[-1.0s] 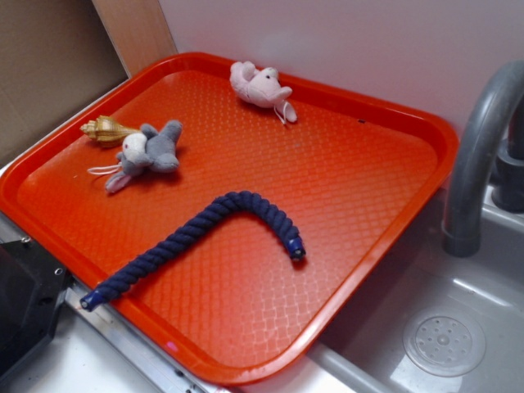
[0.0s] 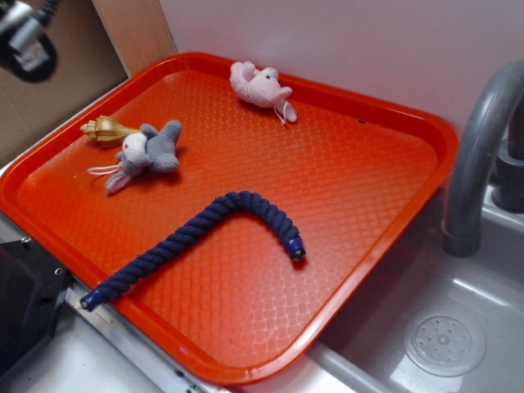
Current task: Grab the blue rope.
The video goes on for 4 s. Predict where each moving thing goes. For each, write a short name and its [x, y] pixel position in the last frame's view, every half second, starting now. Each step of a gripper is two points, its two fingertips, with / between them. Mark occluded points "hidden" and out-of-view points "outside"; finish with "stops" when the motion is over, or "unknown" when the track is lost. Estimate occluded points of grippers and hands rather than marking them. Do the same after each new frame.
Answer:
blue rope: [199, 230] [199, 230] [199, 230] [199, 230] [199, 230] [202, 234] [202, 233] [170, 144] [138, 56]
robot's right gripper: [11, 36]/[50, 55] [77, 81]/[115, 102] [147, 135]/[185, 168] [179, 176]/[215, 215] [192, 203]/[226, 244] [203, 219]/[228, 250] [202, 224]/[216, 241] [168, 169]/[184, 183] [132, 49]/[151, 58]

